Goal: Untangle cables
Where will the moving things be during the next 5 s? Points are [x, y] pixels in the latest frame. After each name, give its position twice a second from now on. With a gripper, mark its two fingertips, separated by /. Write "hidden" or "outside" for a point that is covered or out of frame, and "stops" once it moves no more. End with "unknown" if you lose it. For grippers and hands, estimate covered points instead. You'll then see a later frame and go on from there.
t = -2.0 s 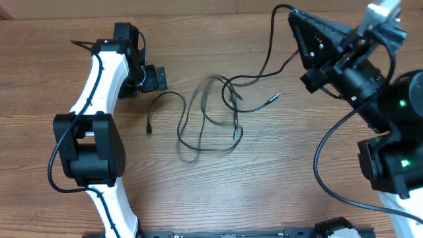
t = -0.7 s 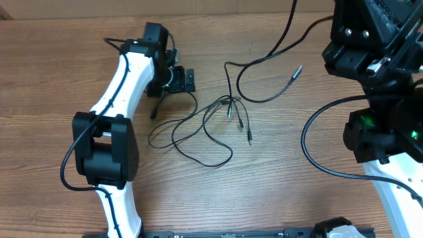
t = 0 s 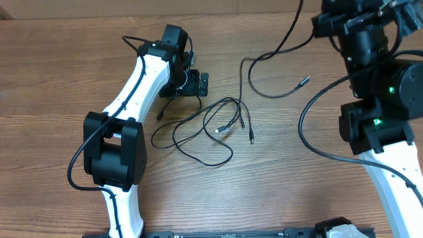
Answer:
black cable with silver plug: [278, 58] [293, 55] [295, 52] [302, 53] [334, 61] [356, 71] [369, 79] [371, 81] stops
robot's left gripper: [179, 94]/[207, 93] [183, 95]/[211, 93] [185, 89]/[213, 88] [185, 89]/[213, 88] [185, 89]/[213, 88] [185, 88]/[213, 87] [185, 88]/[213, 87] [185, 88]/[213, 87] [185, 88]/[213, 87] [186, 85]/[214, 84] [167, 82]/[195, 78]
robot's right gripper: outside outside outside outside outside outside outside outside [422, 39]/outside [364, 34]/[387, 41] [290, 53]/[312, 53]

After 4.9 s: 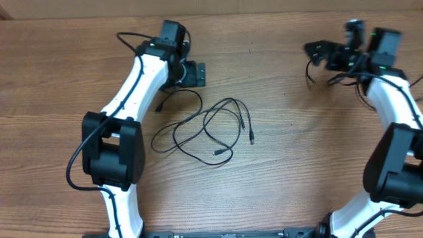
long black cable: [202, 126] [202, 126] [202, 126] [202, 126] [202, 126] [202, 126] [202, 124] [202, 119] [198, 111] [190, 118] [187, 123]
robot's left gripper: [173, 83]/[202, 80] [144, 80]/[172, 73] [140, 80]/[169, 73] stops
robot's right gripper: [303, 48]/[325, 50] [240, 93]/[260, 81] [215, 134]/[228, 111] [215, 158]/[224, 133] [208, 171]/[213, 143] [205, 175]/[210, 147] [212, 172]/[217, 149] [214, 158]/[214, 158] [198, 147]/[198, 147] [180, 126]/[180, 126] [184, 122]/[185, 121]

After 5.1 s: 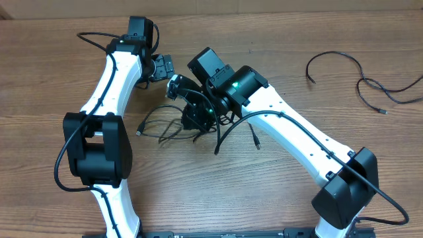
long black cable: [186, 124] [189, 135] [189, 138] [189, 138] [189, 137] [189, 136] [184, 131] [165, 132] [197, 144] [200, 173] [200, 180]
thin black cable: [205, 124] [204, 125] [204, 126] [204, 126] [204, 126] [204, 126] [201, 128] [189, 140] [196, 157] [194, 174] [193, 177]
robot's right gripper: [185, 122]/[187, 118] [193, 122]/[196, 118] [208, 154]/[214, 141] [208, 185]/[213, 171] [206, 198]/[209, 183] [207, 190]/[207, 190] [185, 169]/[185, 169] [157, 87]/[157, 87] [185, 26]/[185, 26] [220, 46]/[230, 37] [220, 117]/[240, 102]

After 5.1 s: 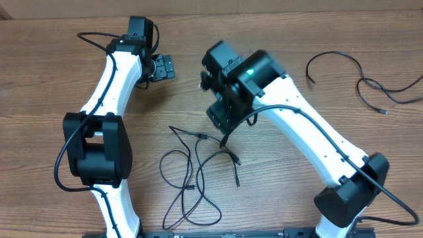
long black cable: [200, 180] [200, 180] [200, 180] [200, 180] [200, 180] [200, 180] [197, 180] [192, 164] [197, 113] [229, 37] [277, 32]
thin black cable: [193, 177] [193, 177] [193, 177] [193, 177] [193, 177] [193, 177] [192, 178] [194, 172] [197, 152] [194, 119] [192, 122]
robot's right gripper: [218, 127]/[236, 113] [207, 156]/[219, 142] [197, 168]/[206, 156] [191, 170]/[204, 160] [184, 171]/[197, 162] [186, 170]/[195, 164] [184, 175]/[194, 168] [187, 174]/[187, 174] [168, 65]/[168, 65] outside outside

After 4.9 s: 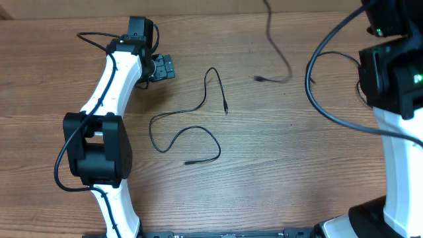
long black cable: [272, 30] [304, 41] [273, 18] [291, 33] [330, 40] [352, 45] stops
robot's left gripper: [139, 80]/[168, 73] [139, 80]/[168, 73] [139, 80]/[168, 73] [139, 80]/[168, 73] [139, 80]/[168, 73] [139, 80]/[168, 73] [139, 80]/[168, 73] [139, 80]/[168, 73] [135, 79]/[165, 73] [128, 77]/[158, 75] [100, 78]/[129, 78]
robot's right gripper: outside outside outside outside outside outside [399, 5]/outside [306, 20]/[332, 18] [228, 63]/[251, 53] [193, 87]/[220, 76] [155, 110]/[183, 98]

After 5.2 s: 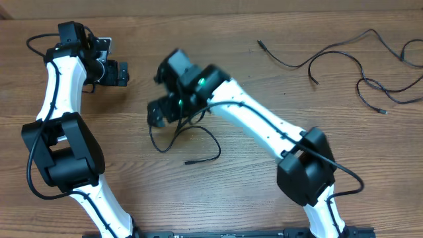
thin black cable: [192, 122] [192, 122] [192, 122] [192, 122] [192, 122] [190, 118] [171, 112] [152, 106] [206, 118] [256, 124] [292, 110]
robot's right gripper: [151, 123]/[178, 111] [134, 156]/[160, 139] [134, 148]/[159, 132] [133, 145]/[157, 130] [140, 134]/[156, 125] [151, 129]/[151, 129] [163, 124]/[163, 124] [165, 84]/[165, 84] [220, 89]/[220, 89] [279, 92]/[279, 92] [334, 87]/[334, 87]

